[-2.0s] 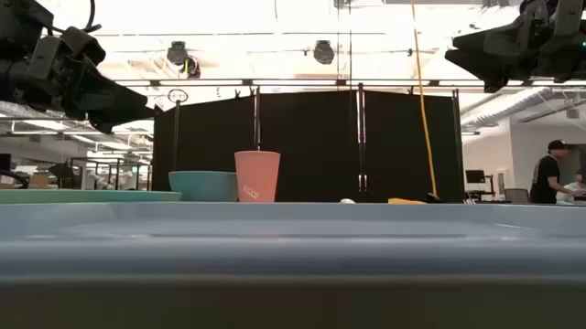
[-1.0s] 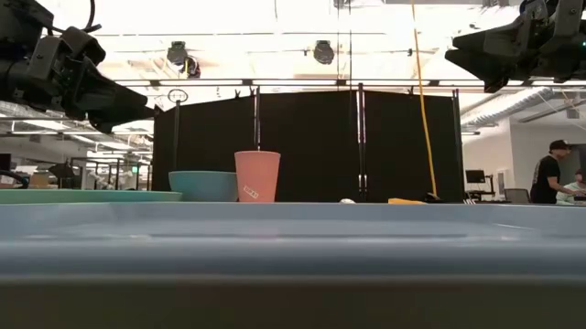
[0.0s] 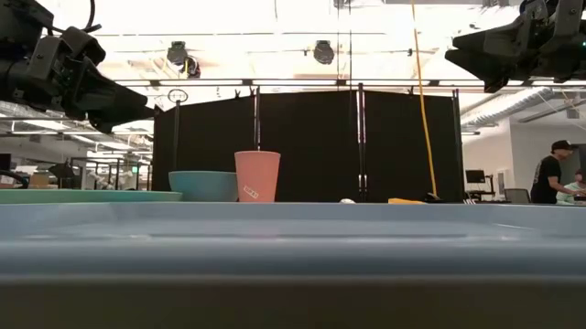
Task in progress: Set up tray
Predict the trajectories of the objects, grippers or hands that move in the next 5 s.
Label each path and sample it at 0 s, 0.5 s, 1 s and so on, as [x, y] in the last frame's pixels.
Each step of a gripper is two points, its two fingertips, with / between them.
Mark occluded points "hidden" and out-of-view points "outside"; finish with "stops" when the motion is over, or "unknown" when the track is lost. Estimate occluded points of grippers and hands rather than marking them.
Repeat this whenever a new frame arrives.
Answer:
pink cup: [257, 180] [257, 180] [257, 180] [257, 180] [257, 180] [258, 180] [259, 180] [259, 180] [260, 179] [252, 163] [207, 112]
robot's left gripper: [158, 109]/[152, 98] [158, 109]/[152, 98] [161, 91]/[158, 98] [157, 54]/[154, 41] [183, 83]/[193, 70] [230, 125]/[243, 116] [243, 152]/[257, 144] [240, 154]/[255, 148] [247, 152]/[248, 151] [250, 128]/[251, 128] [183, 80]/[183, 80]
robot's right gripper: [455, 51]/[448, 61] [455, 51]/[448, 61] [455, 51]/[448, 61] [455, 50]/[448, 60] [456, 43]/[449, 54] [456, 43]/[449, 53] [457, 36]/[450, 45] [459, 26]/[453, 35] stops

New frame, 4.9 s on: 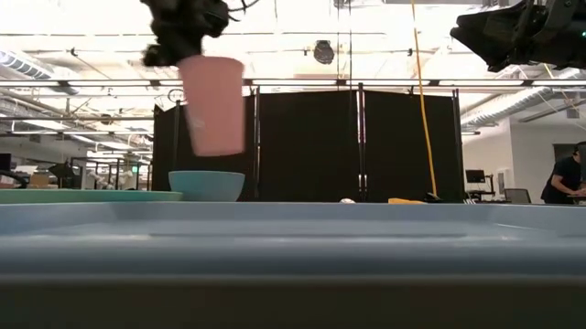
pink cup: [214, 105] [183, 138] [179, 166] stops
green plate: [84, 199] [84, 199] [84, 199] [84, 199] [84, 199] [84, 199] [84, 199] [84, 199] [83, 199] [80, 183] [91, 145]
robot's left gripper: [193, 82]/[193, 82] [179, 122]/[179, 122] [180, 132]/[182, 131] [175, 125]/[183, 124] [100, 117]/[104, 118] [44, 179]/[42, 184] [53, 183]/[51, 192] [44, 203]/[43, 214] [36, 226]/[36, 229] [58, 185]/[58, 186] [78, 127]/[78, 128]

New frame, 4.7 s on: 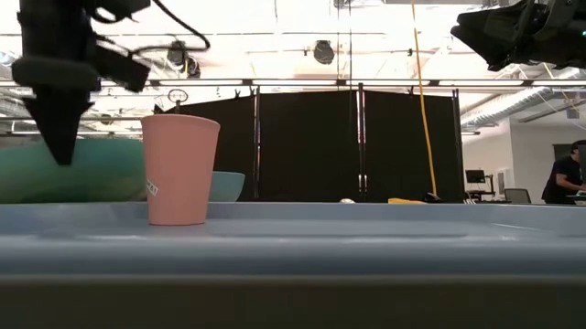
green plate: [78, 173] [100, 126] [155, 83] [259, 46] [286, 55] [252, 62] [207, 66] [265, 80] [308, 103] [293, 162] [288, 194]
robot's left gripper: [62, 158]/[62, 159] [110, 105]/[110, 105] [174, 32]/[174, 32] outside outside outside outside outside outside [264, 45]/[255, 6] [319, 109]/[320, 94]

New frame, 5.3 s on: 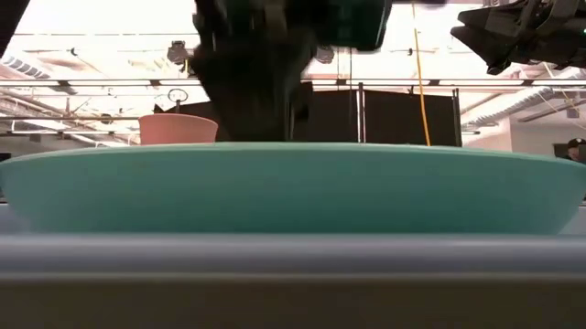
green plate: [293, 189] [266, 186] [234, 185] [203, 184] [179, 183] stops
light blue tray: [293, 239] [293, 239] [292, 244] [292, 249] stops
robot's left gripper: [298, 200]/[298, 200] [238, 246]/[238, 246] [169, 256]/[169, 256] [152, 241]/[148, 241] [250, 36]/[250, 34] [184, 92]/[186, 92] [174, 134]/[181, 133] [167, 167]/[179, 167] [173, 180]/[184, 179] [180, 168]/[180, 168] [209, 68]/[210, 68]
robot's right gripper: [459, 26]/[452, 36] [459, 26]/[452, 37] [459, 26]/[452, 37] [459, 26]/[452, 37] [458, 28]/[452, 38] [458, 28]/[452, 38] [453, 37]/[450, 45] stops

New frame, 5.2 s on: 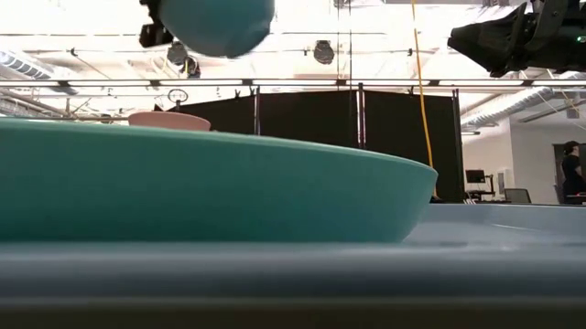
blue bowl: [216, 15] [194, 25] [171, 35] [148, 46] [137, 91] [130, 97] stops
robot's left gripper: [203, 31]/[203, 30] [190, 1]/outside [153, 76]/[153, 75] [173, 93]/[173, 92] [168, 128]/[168, 128] [163, 129]/[166, 125] [231, 31]/[235, 24] [221, 29]/[222, 23] [196, 83]/[195, 78] [186, 107]/[184, 102] [180, 106]/[177, 101]
robot's right gripper: [453, 40]/[449, 47] [454, 36]/[450, 45] [454, 36]/[450, 44] [454, 36]/[450, 44] [454, 36]/[450, 44] [456, 32]/[451, 40] [456, 32]/[451, 42] [451, 42]/[448, 52] [463, 21]/[461, 33] [473, 67]/[479, 77] [479, 110]/[488, 118]

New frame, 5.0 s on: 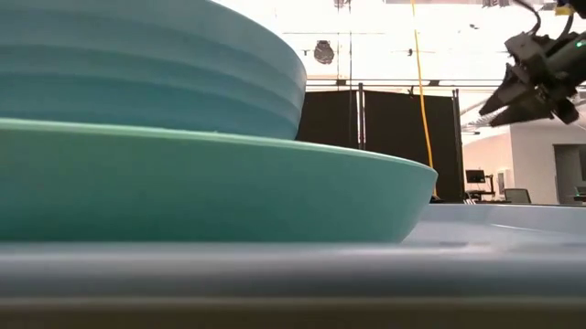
yellow cloth napkin: hidden hidden hidden hidden hidden hidden hidden [441, 201] [445, 192] [470, 196] [487, 199]
robot's left gripper: [181, 106]/[178, 102] [178, 108]/[176, 103] [178, 111]/[175, 107] [177, 117]/[174, 112] [177, 119]/[174, 115] stops
robot's right gripper: [479, 107]/[489, 116] [494, 163]/[504, 164] [473, 191]/[485, 197] [471, 194]/[486, 202] [478, 193]/[492, 204] [480, 195]/[496, 206] [465, 198]/[480, 206] [454, 194]/[454, 194] [435, 149]/[435, 149] [463, 119]/[463, 119] [533, 126]/[533, 126]

